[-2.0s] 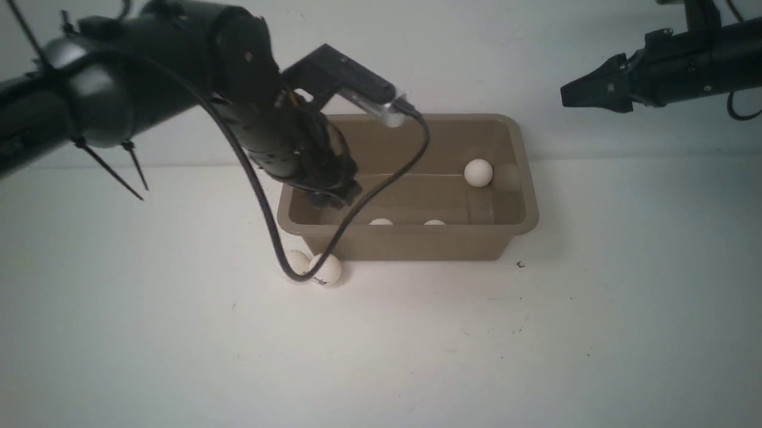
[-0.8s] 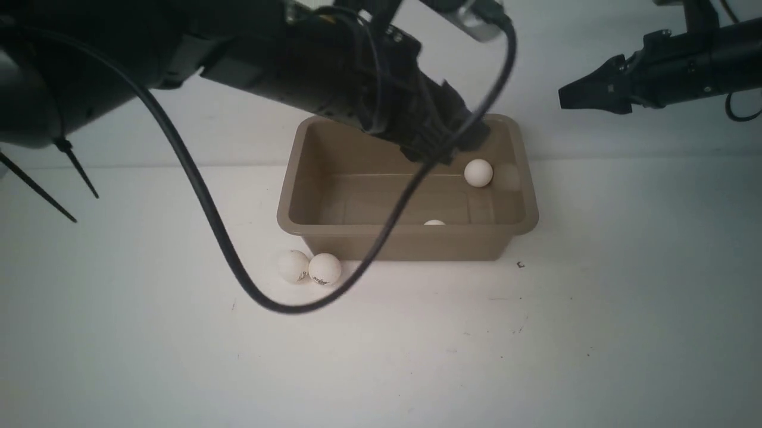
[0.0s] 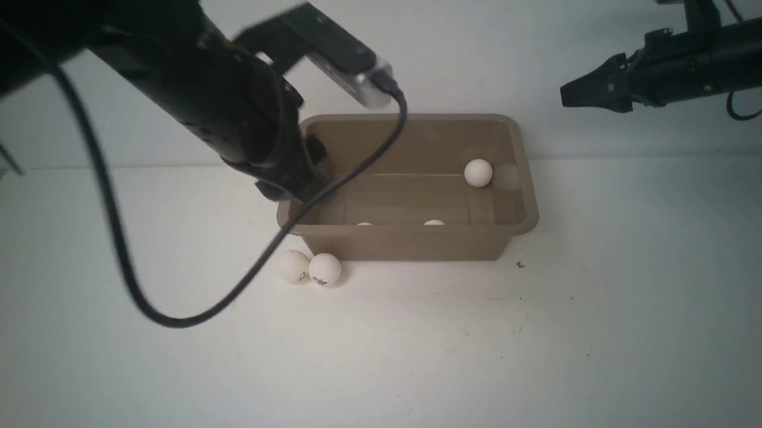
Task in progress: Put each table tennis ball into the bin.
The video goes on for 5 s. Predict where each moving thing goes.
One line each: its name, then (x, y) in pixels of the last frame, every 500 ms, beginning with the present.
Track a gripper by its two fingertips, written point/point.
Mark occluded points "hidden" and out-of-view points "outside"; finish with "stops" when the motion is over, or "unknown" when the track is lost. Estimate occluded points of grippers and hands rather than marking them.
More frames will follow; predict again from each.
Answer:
white table tennis ball: (364, 237) (374, 234) stops
robot's left gripper: (306, 172)/(326, 193) (237, 189)/(261, 210) (269, 232)/(293, 248) (281, 272)/(317, 296) (268, 262)/(303, 286) (233, 260)/(266, 283) (262, 257)/(294, 280) (284, 254)/(318, 275) (260, 228)/(296, 248) (230, 224)/(266, 245) (266, 238)/(300, 259)

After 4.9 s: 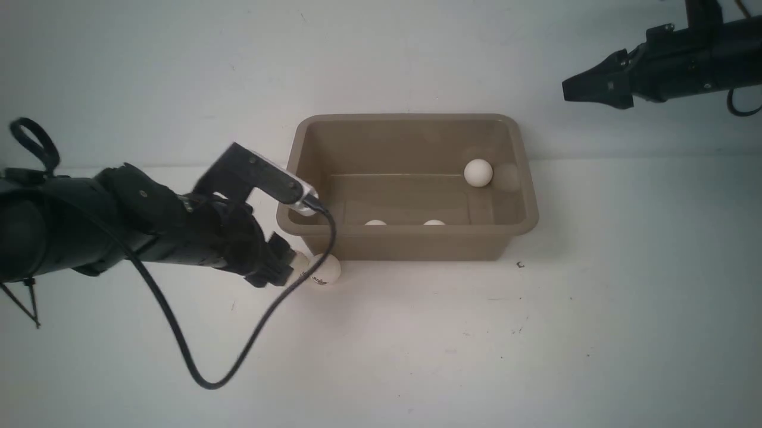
white table tennis ball: (294, 266) (294, 266) hidden hidden hidden hidden (339, 168) (338, 162) (341, 191) (345, 235) hidden
white table tennis ball: (325, 270) (325, 270) (333, 269) (367, 267) (385, 269) (391, 271) (396, 272) stops
white table tennis ball: (375, 234) (375, 234) (375, 234) (375, 234) (375, 234) (375, 234) (375, 234) (375, 234) (392, 234) (417, 233) (423, 233)
white table tennis ball: (435, 234) (435, 234) (435, 234) (435, 234) (435, 234) (435, 234) (435, 234) (435, 234) (444, 234) (456, 234) hidden
robot's left gripper: (258, 233)/(291, 255) (266, 251)/(299, 271) (283, 242)/(315, 261) (292, 255)/(313, 267) (284, 252)/(306, 264) (299, 144)/(322, 160) (337, 163)/(357, 181) (335, 146)/(357, 164) (334, 146)/(360, 169) (351, 155)/(379, 173) (346, 240)/(374, 253)

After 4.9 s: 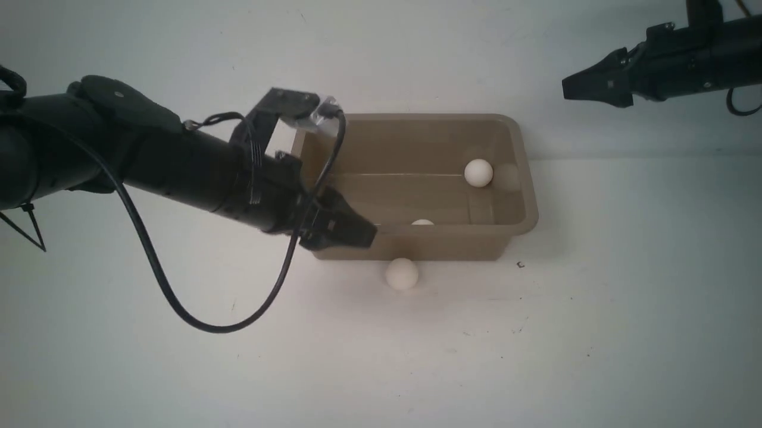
brown plastic bin: (407, 187) (407, 187) (415, 186) (426, 185) stops
white table tennis ball: (401, 275) (402, 275) (407, 274) (433, 275) (471, 281) (494, 284) (510, 287) (517, 292) (522, 298) (527, 304) (527, 306)
white table tennis ball: (479, 172) (479, 172) (482, 173) (487, 174) (481, 175) (471, 177) (462, 178) (460, 177) (465, 178) stops
robot's left gripper: (344, 223)/(371, 235) (387, 261)/(422, 272) (384, 269)/(420, 269) (407, 260)/(444, 262) (429, 286)/(464, 293) (498, 281)/(526, 300) (394, 114)/(431, 149) (269, 203)/(305, 230) (216, 152)/(256, 178) (203, 135)/(242, 164) (209, 121)/(248, 150)
robot's right gripper: (565, 88)/(581, 83) (568, 85)/(584, 79) (569, 83)/(586, 78) (568, 79)/(585, 73) (568, 90)/(585, 87) (586, 138)/(604, 134) (583, 151)/(599, 148) (571, 142)/(586, 142) (543, 172)/(563, 170) (545, 183)/(572, 178) (564, 231)/(598, 219)

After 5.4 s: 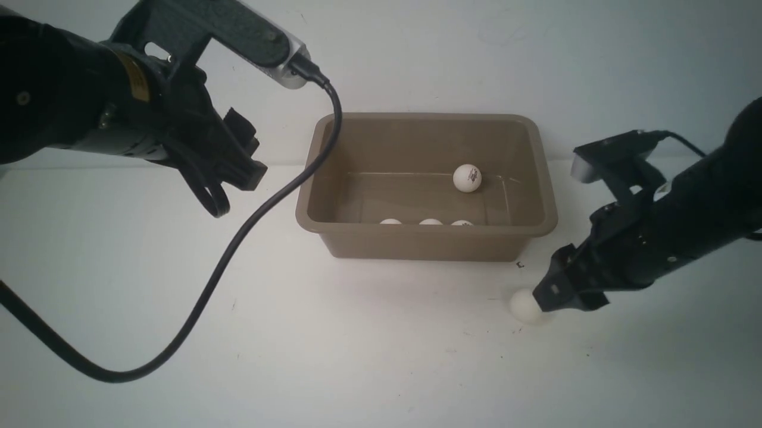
brown plastic bin: (426, 185) (426, 185) (426, 185) (426, 185) (426, 185) (426, 185) (426, 185) (426, 185) (426, 185) (415, 187) (401, 188)
white table tennis ball: (527, 306) (527, 306) (527, 306) (527, 306) hidden (506, 134) (457, 159) (450, 172) (445, 185) (440, 191) (435, 195)
white table tennis ball: (468, 178) (468, 178) (468, 178) (468, 178) (468, 178) (468, 178) (468, 178) (468, 178) (468, 178) (459, 175) (445, 171)
white table tennis ball: (431, 233) (431, 233) (431, 233) (431, 233) (431, 233) (431, 233) (431, 233) (431, 233) (431, 233) (423, 234) (411, 234)
white table tennis ball: (462, 234) (462, 234) (462, 234) (462, 234) (462, 234) (462, 234) (462, 234) (462, 234) (462, 234) (454, 234) (442, 233)
robot's right gripper: (546, 302)/(576, 287) (519, 301)/(547, 288) (516, 303)/(544, 291) (514, 312)/(542, 301) (518, 323)/(541, 311) (504, 164)/(529, 145) (446, 171)/(466, 158) (495, 106)/(531, 93) (565, 122)/(600, 110) (548, 148)/(581, 141) (535, 142)/(569, 137)

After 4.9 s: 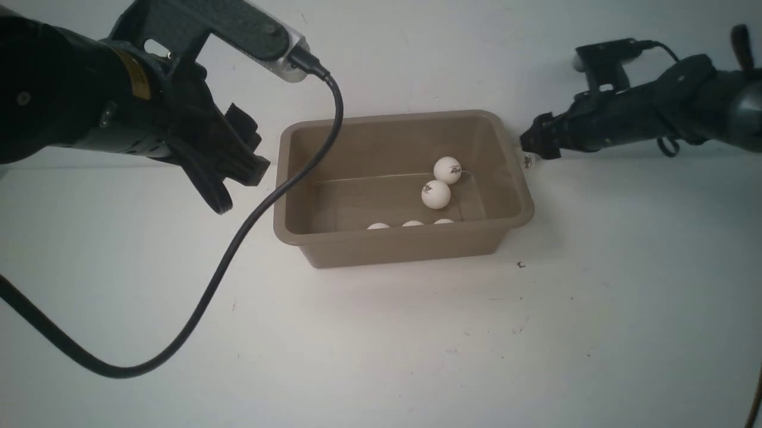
white table tennis ball: (379, 237) (367, 238) (364, 238) (361, 239) stops
white table tennis ball: (436, 195) (428, 195) (424, 196) (420, 197) (423, 197) (425, 197) (425, 197) (425, 197) (423, 197) stops
white table tennis ball: (448, 170) (434, 175) (433, 175) (431, 176) (435, 176) (433, 176) (431, 176) (432, 176) (429, 176) stops
white table tennis ball: (413, 234) (400, 234) (396, 235) (392, 235) stops
white table tennis ball: (444, 233) (431, 233) (428, 233) (424, 233) stops
robot's left gripper: (211, 116)/(251, 143) (213, 120)/(254, 147) (211, 126)/(252, 152) (208, 132)/(249, 158) (208, 132)/(249, 158) (204, 142)/(244, 168) (207, 144)/(247, 169) stops
robot's right gripper: (524, 144)/(558, 136) (539, 141)/(571, 148) (518, 141)/(547, 153) (518, 143)/(550, 150) (508, 151)/(539, 154) (527, 114)/(561, 105) (540, 109)/(576, 99) (515, 131)/(544, 127) (502, 156)/(533, 149) (499, 159)/(531, 153) (499, 161)/(532, 155)

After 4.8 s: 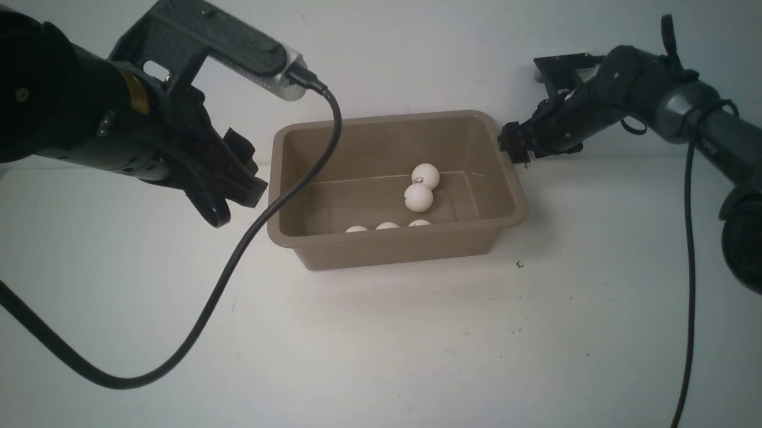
robot's left gripper: (207, 148)/(247, 173) (204, 153)/(245, 178) (204, 153)/(245, 178) (205, 152)/(245, 177) (205, 152)/(245, 177) (204, 152)/(245, 177) (204, 152)/(245, 177) (204, 152)/(245, 177) (204, 152)/(245, 177) (208, 144)/(248, 169) (213, 133)/(254, 158)
robot's right gripper: (497, 160)/(530, 154) (500, 162)/(534, 155) (510, 163)/(542, 158) (513, 164)/(545, 159) (514, 164)/(545, 159) (516, 160)/(548, 156) (537, 144)/(571, 141) (539, 146)/(573, 142) (543, 128)/(578, 124) (550, 93)/(586, 89) outside

